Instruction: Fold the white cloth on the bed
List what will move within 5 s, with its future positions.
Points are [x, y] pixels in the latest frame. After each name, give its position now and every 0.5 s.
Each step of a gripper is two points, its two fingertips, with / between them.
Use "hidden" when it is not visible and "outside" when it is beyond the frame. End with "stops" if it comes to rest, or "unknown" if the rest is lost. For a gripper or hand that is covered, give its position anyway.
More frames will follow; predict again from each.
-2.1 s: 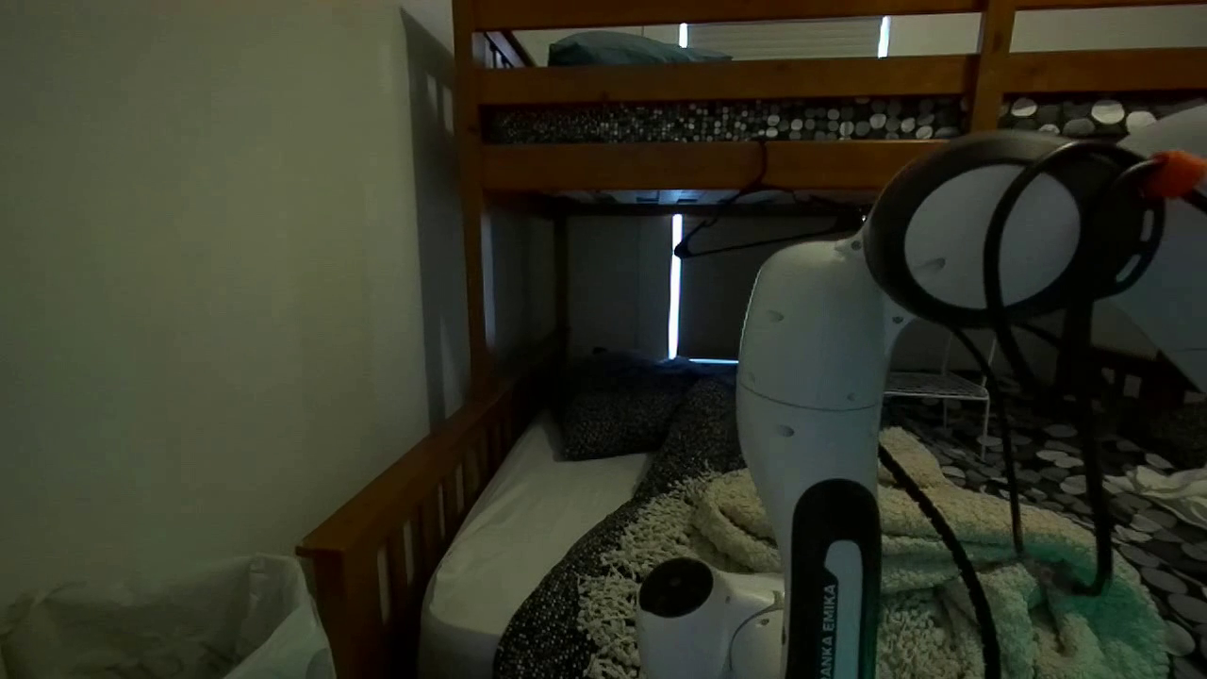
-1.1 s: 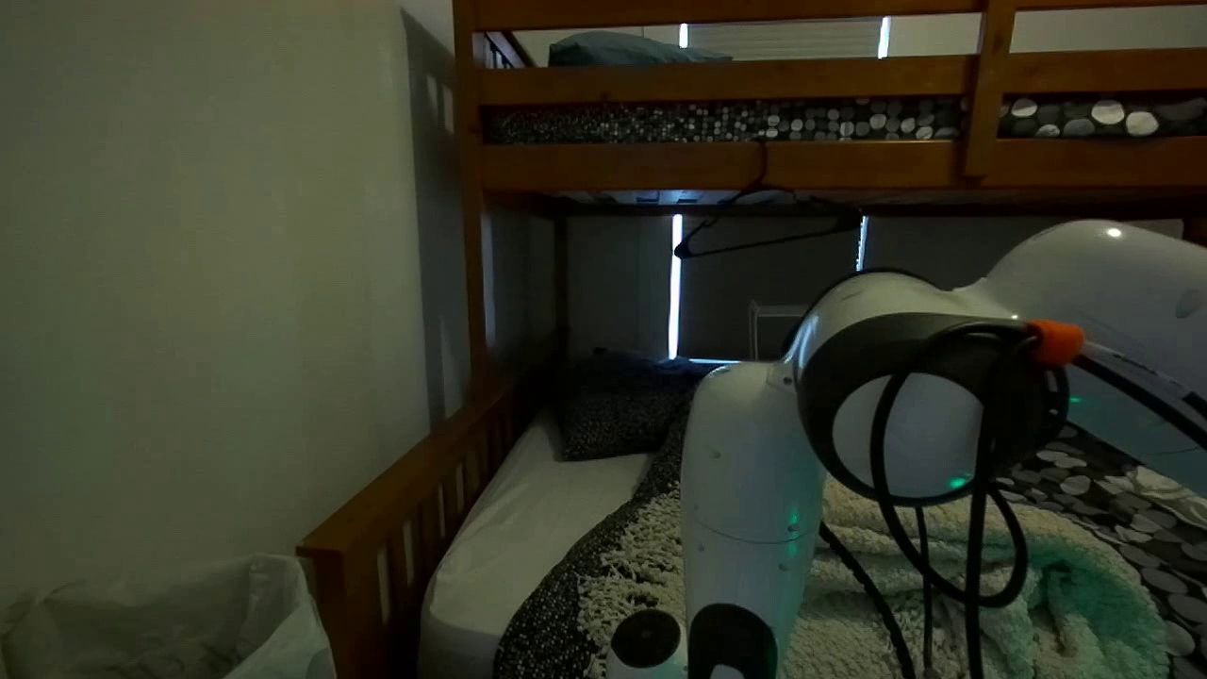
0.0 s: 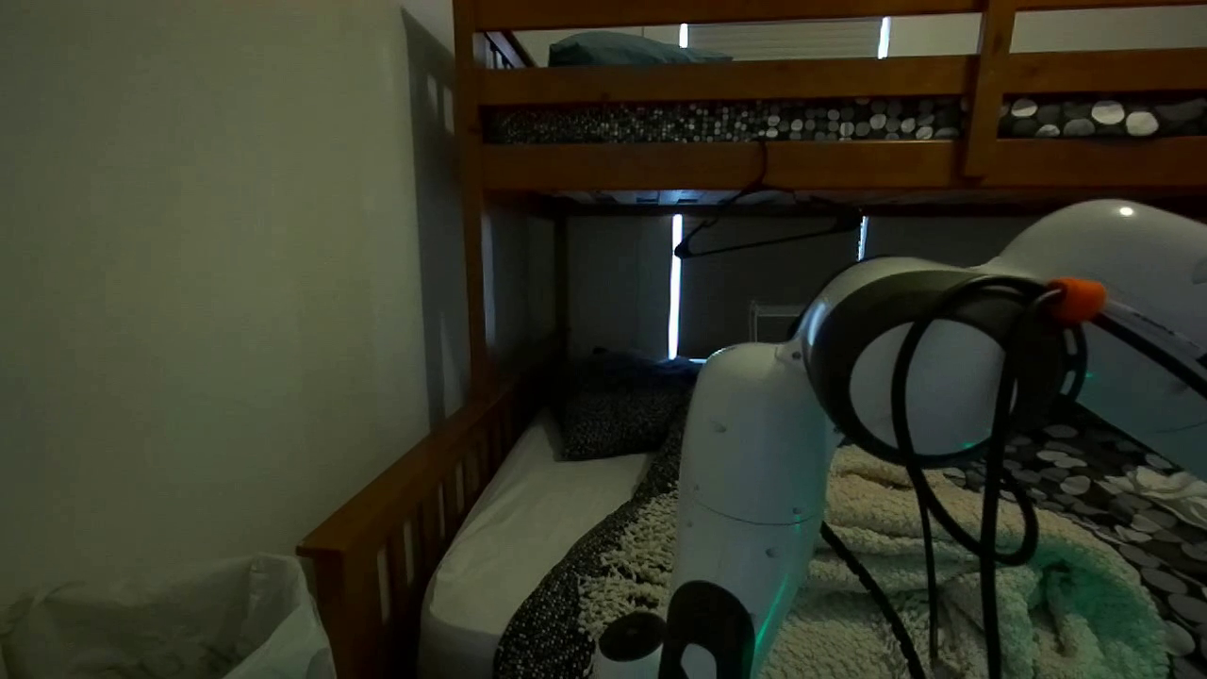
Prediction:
white knitted fringed blanket: [871, 581] [871, 581] [871, 581] [871, 580] [871, 579] [875, 576] [886, 564] [902, 542] [913, 534] [915, 534] [925, 529]
gripper: outside outside outside [700, 585]/[698, 584] [699, 585]/[698, 584] [728, 577]/[727, 577] [793, 510]/[791, 509] [817, 381]/[816, 380] [839, 355]/[838, 354] [841, 353]/[840, 353] [910, 343]/[908, 342]

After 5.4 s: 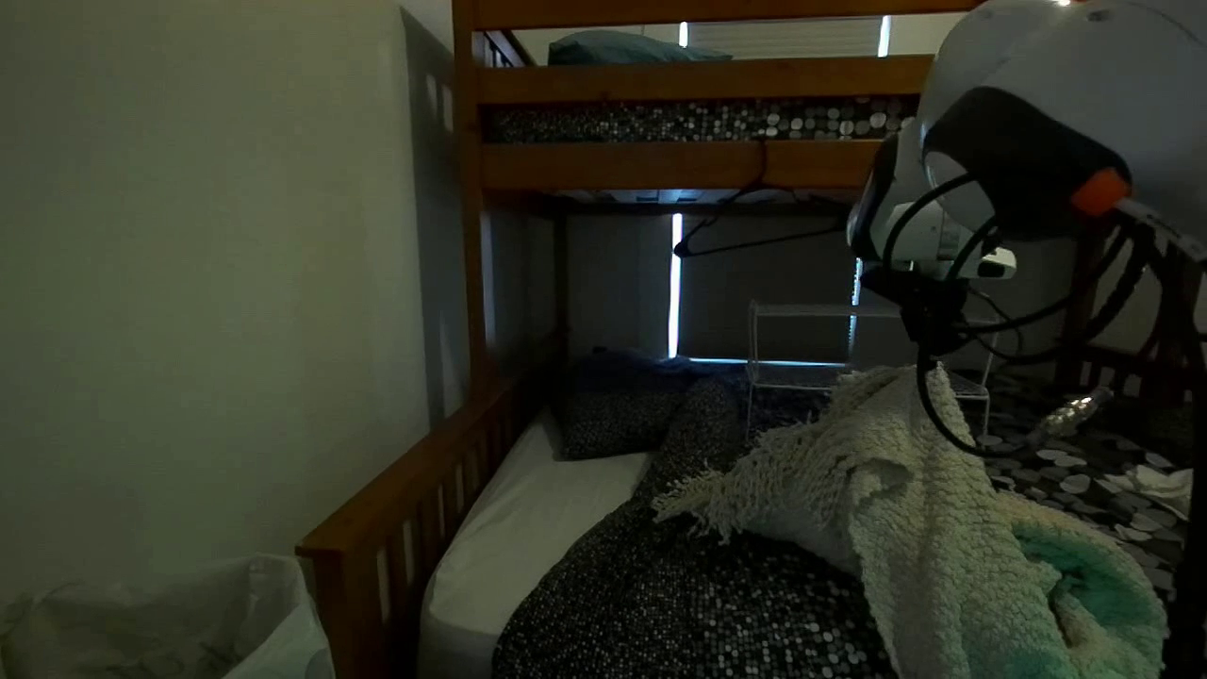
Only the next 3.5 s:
white knitted fringed blanket: [933, 524] [946, 533] [947, 533] [947, 532] [946, 536] [943, 553] stops
gripper: [930, 371]/[929, 370] [935, 390]/[934, 389] [952, 396]/[951, 396] [944, 395]/[944, 394] [929, 416]/[927, 415] [909, 419]/[895, 409] [909, 388]/[864, 379] [922, 366]/[855, 366]

